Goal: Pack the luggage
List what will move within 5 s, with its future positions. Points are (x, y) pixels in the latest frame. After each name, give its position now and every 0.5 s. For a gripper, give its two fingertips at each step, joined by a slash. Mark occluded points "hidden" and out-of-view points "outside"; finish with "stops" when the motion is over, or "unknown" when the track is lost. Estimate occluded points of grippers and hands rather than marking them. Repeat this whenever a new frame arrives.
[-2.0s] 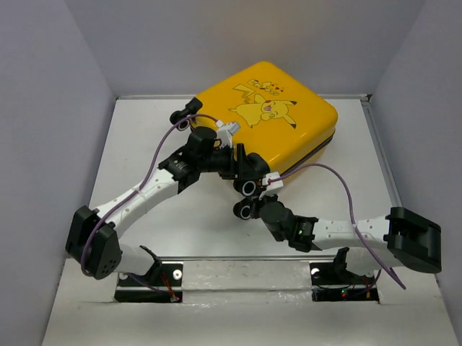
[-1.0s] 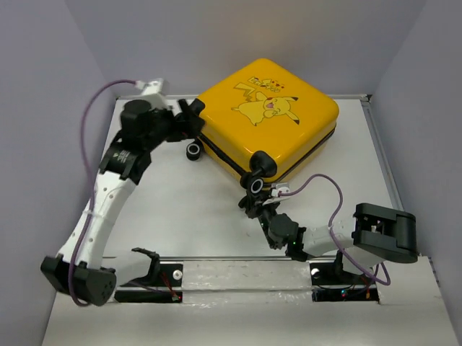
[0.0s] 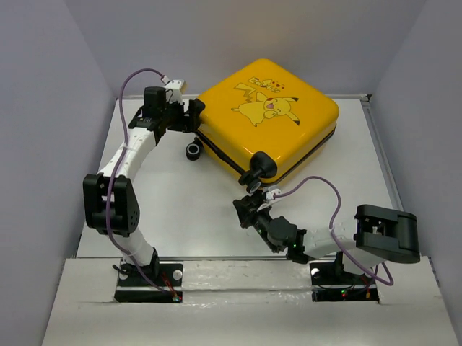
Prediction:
yellow Pikachu suitcase: (264, 124) (266, 123) (270, 129) (266, 130) (222, 120) (218, 120) (218, 120) (219, 120) (222, 121) (228, 121) (225, 123)
robot's left gripper: (179, 120)/(199, 123) (186, 128)/(199, 130) (191, 136)/(203, 137) (197, 161)/(209, 163) (213, 175)/(213, 175) (181, 166)/(204, 166) (148, 163)/(174, 159) (160, 159)/(174, 157) (168, 160)/(183, 158) (178, 165)/(191, 163) (179, 170)/(191, 167)
robot's right gripper: (233, 200)/(233, 200) (235, 203)/(235, 202) (259, 186)/(279, 186) (294, 150)/(313, 156) (265, 129)/(280, 128) (269, 161)/(274, 157) (254, 199)/(266, 191) (255, 205)/(264, 200) (263, 188)/(273, 186) (273, 168)/(281, 168) (266, 163)/(272, 163)

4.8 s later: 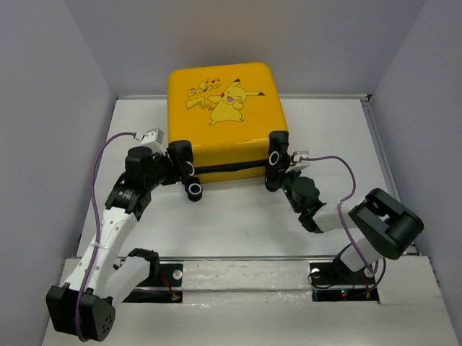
yellow Pikachu suitcase: (227, 123) (224, 123) (228, 122) (234, 121) (234, 121) (234, 122) (234, 122) (234, 122) (235, 121) stops
robot's left gripper: (179, 169)/(191, 167) (178, 170)/(191, 168) (183, 169)/(195, 166) (212, 170)/(223, 166) (211, 171)/(222, 166) (210, 173)/(221, 168) (211, 173)/(221, 169) (211, 173)/(221, 169) (219, 173)/(229, 168) (226, 160)/(235, 153) (228, 176)/(236, 170)
robot's right gripper: (267, 164)/(275, 163) (269, 161)/(270, 161) (247, 169)/(247, 169) (179, 206)/(179, 206) (214, 195)/(214, 195) (230, 188)/(242, 184) (233, 174)/(240, 171) (230, 173)/(232, 172) (221, 181)/(221, 181) (200, 175)/(200, 175) (192, 215)/(206, 204)

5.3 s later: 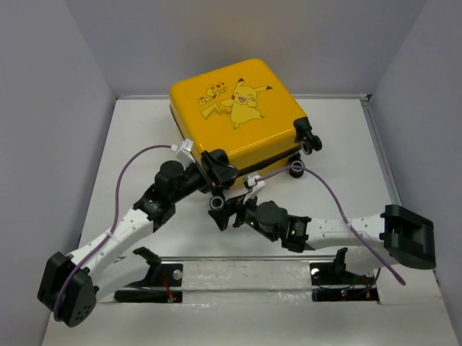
robot's left gripper: (225, 177)/(237, 170) (220, 175)/(233, 168) (210, 172)/(222, 166) (202, 200)/(211, 195) (212, 190)/(218, 184) (213, 185)/(217, 180) (217, 182)/(217, 182) (188, 176)/(188, 176) (211, 190)/(211, 190) (219, 191)/(229, 191) (225, 189)/(225, 189)
robot's right gripper: (210, 209)/(227, 199) (214, 186)/(232, 177) (211, 177)/(222, 171) (211, 177)/(223, 170) (211, 177)/(223, 171) (211, 177)/(223, 171) (211, 177)/(223, 171) (222, 182)/(234, 176) stops

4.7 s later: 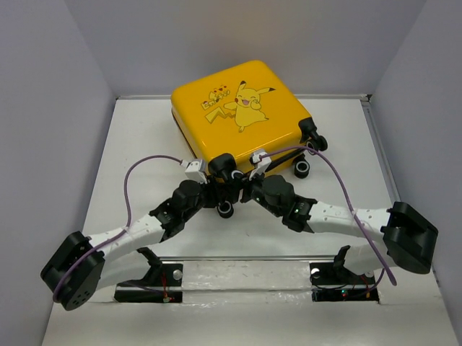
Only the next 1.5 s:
robot's left gripper: (219, 189)/(228, 189) (221, 189)/(221, 189) (204, 185)/(204, 185) (192, 177)/(197, 175)
robot's right gripper: (223, 183)/(235, 177) (223, 184)/(234, 178) (227, 188)/(238, 182) (231, 191)/(241, 185)

